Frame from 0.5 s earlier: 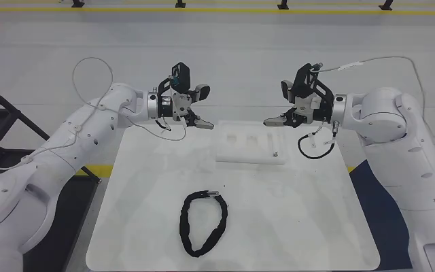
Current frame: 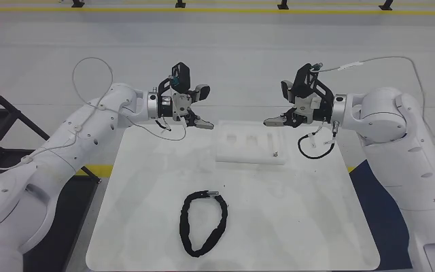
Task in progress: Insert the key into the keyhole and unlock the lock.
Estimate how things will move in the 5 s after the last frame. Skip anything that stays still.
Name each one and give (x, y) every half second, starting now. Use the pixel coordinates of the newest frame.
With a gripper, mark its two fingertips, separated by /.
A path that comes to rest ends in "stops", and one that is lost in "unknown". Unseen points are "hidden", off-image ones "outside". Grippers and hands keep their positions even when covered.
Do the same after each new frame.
small metal key: (275, 154) (275, 154) (275, 154) (275, 154) (275, 154) (275, 154) (275, 154) (275, 154) (274, 153) (271, 152) (263, 152)
right gripper: (264, 123)/(283, 84) (264, 130)/(285, 102) (264, 137)/(287, 120) (261, 143)/(285, 130) (258, 148)/(283, 141) (257, 151)/(285, 150) (263, 152)/(283, 156) (269, 152)/(279, 157) (272, 151)/(276, 155) (270, 149)/(274, 153) (264, 149)/(267, 152)

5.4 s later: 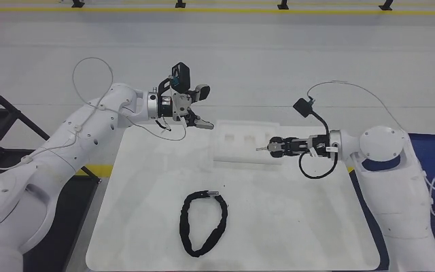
small metal key: (264, 148) (269, 130) (269, 130) (269, 130) (269, 130) (269, 130) (269, 130) (269, 130) (268, 131) (264, 139) (260, 153)
black chain lock: (203, 222) (203, 222) (203, 222) (203, 222) (203, 222) (203, 222) (203, 222) (203, 222) (204, 222) (210, 211) (224, 193)
left gripper: (213, 126)/(208, 89) (213, 126)/(208, 89) (211, 151)/(210, 114) (210, 175)/(211, 140) (208, 199)/(213, 165) (206, 204)/(211, 171) (206, 209)/(212, 175) (209, 204)/(214, 184) (214, 195)/(216, 188) (223, 184)/(224, 175) (235, 172)/(236, 162)
right gripper: (267, 147)/(269, 150) (273, 130)/(275, 133) (273, 130)/(275, 133) (273, 130)/(275, 133) (273, 130)/(275, 133) (273, 130)/(275, 133) (273, 130)/(275, 133) (273, 130)/(275, 133) (271, 131)/(274, 134) (266, 139)/(269, 142) (262, 152)/(264, 155)

